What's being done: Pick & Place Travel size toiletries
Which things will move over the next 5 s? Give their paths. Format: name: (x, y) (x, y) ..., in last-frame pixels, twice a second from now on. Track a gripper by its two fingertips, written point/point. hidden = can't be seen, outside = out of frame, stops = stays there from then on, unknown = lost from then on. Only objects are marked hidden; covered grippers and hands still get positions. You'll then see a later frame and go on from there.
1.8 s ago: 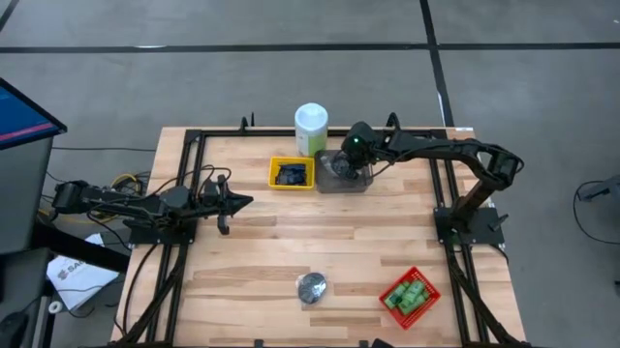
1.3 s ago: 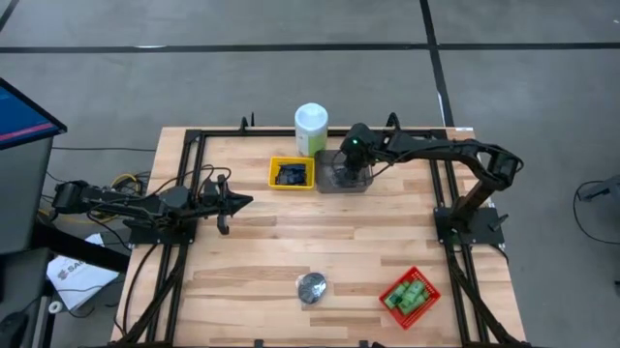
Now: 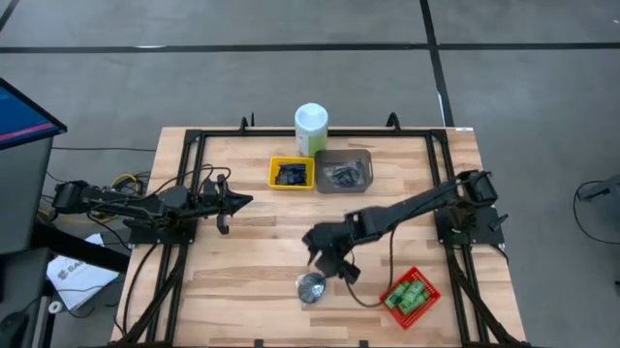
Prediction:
round dark toiletry in clear wrap: (311, 288) (311, 288) (305, 283) (303, 275) (316, 223) (345, 175) stops
robot's right gripper: (322, 276)/(309, 263) (324, 298)/(309, 288) (313, 288)/(306, 280) (310, 280)/(310, 280) (311, 228)/(311, 228) (341, 164)/(341, 164) (336, 169)/(336, 169) (338, 170)/(340, 157) (381, 140)/(382, 128) (393, 160)/(393, 159) (385, 184)/(385, 184)

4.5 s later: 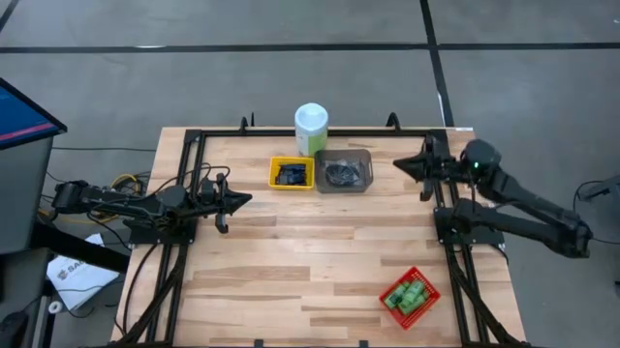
robot's left gripper: (252, 196)/(252, 196) (252, 196)/(252, 196) (252, 196)/(252, 196) (252, 196)/(252, 196) (252, 196)/(252, 196) (252, 196)/(252, 196) (252, 196)/(252, 196) (229, 182)/(229, 182) (219, 177)/(219, 177) (238, 209)/(238, 209) (243, 208)/(243, 208)
robot's right gripper: (392, 161)/(392, 161) (385, 185)/(385, 185) (390, 190)/(390, 190) (401, 186)/(401, 186) (389, 197)/(389, 197) stops

